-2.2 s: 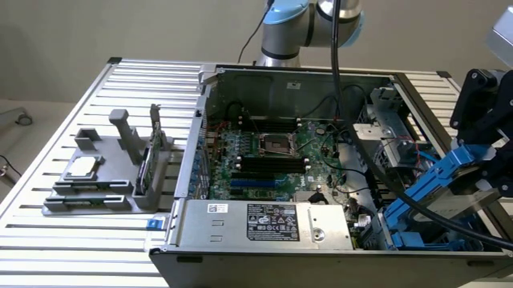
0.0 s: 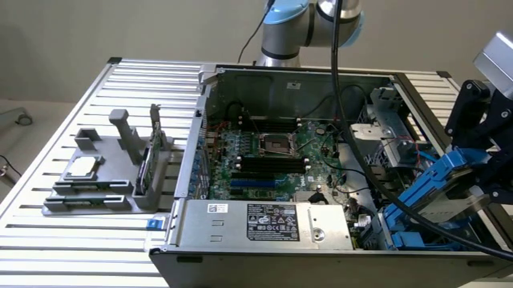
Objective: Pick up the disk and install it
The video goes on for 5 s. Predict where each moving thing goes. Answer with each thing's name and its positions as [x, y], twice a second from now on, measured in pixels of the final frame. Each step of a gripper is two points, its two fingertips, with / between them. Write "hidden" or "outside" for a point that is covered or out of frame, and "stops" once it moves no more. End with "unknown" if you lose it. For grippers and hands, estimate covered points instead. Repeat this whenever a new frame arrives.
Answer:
gripper: [438, 181]/[448, 199] [438, 180]/[448, 198] [440, 177]/[450, 195] [442, 175]/[452, 193] [442, 175]/[452, 193] [441, 175]/[451, 193] [443, 177]/[453, 195] [445, 177]/[455, 196] [447, 176]/[458, 195] [450, 179]/[461, 198] [449, 180]/[460, 198]

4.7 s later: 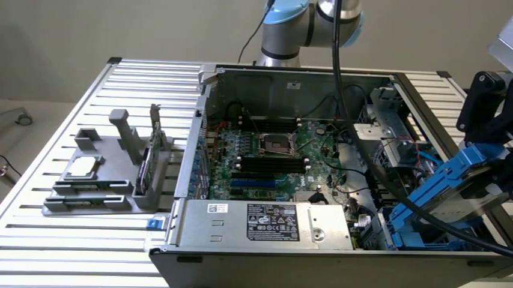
gripper: [450, 180]/[461, 198] [447, 180]/[459, 198] [447, 180]/[458, 199] [445, 181]/[456, 199] [443, 179]/[453, 198] [442, 179]/[452, 197] [440, 179]/[449, 197] [438, 180]/[448, 198] [439, 179]/[449, 197] stops

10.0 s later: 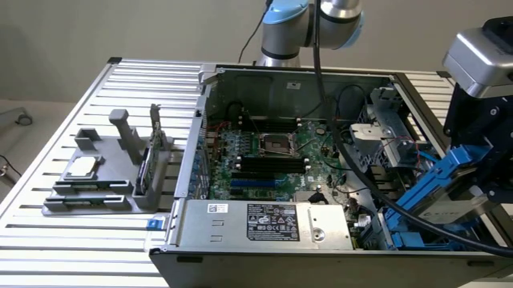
hard disk in blue caddy: [438, 198] [438, 198] [437, 199] [436, 199] [435, 200] [434, 201] [433, 202] [433, 204] [432, 205] [428, 212] [422, 221]
gripper: [441, 182]/[451, 200] [440, 182]/[450, 200] [440, 183]/[450, 201] [438, 183]/[448, 201] [436, 183]/[446, 201] [435, 185]/[444, 202] [434, 186]/[443, 203] [433, 186]/[442, 203] [432, 186]/[441, 204] stops

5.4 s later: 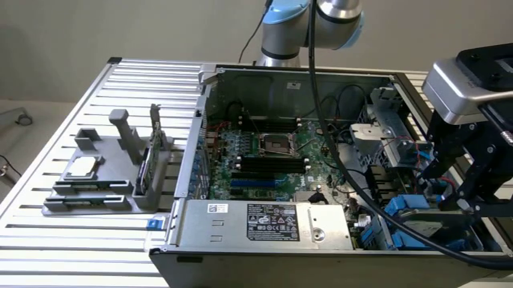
hard disk in blue caddy: [418, 229] [412, 236] stops
gripper: [427, 185]/[440, 208] [425, 181]/[441, 210] [425, 182]/[440, 210] [426, 192]/[432, 204] [425, 201]/[425, 202] [422, 205]/[422, 205] [419, 208]/[419, 208] [416, 211]/[416, 211] [413, 214]/[413, 214] [410, 217]/[410, 217] [407, 219]/[408, 220]

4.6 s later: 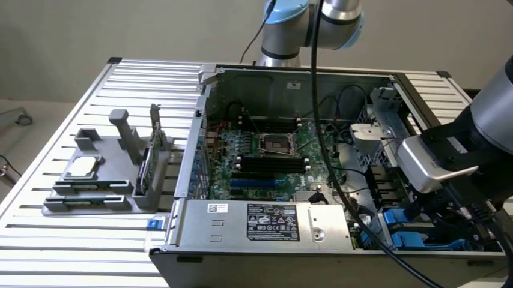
gripper: [409, 217]/[409, 218] [408, 219]/[408, 220] [413, 214]/[413, 214] [422, 206]/[422, 206] [429, 199]/[429, 200] [429, 199]/[429, 200] [429, 199]/[429, 200] [428, 198]/[430, 201] [426, 195]/[433, 206] stops

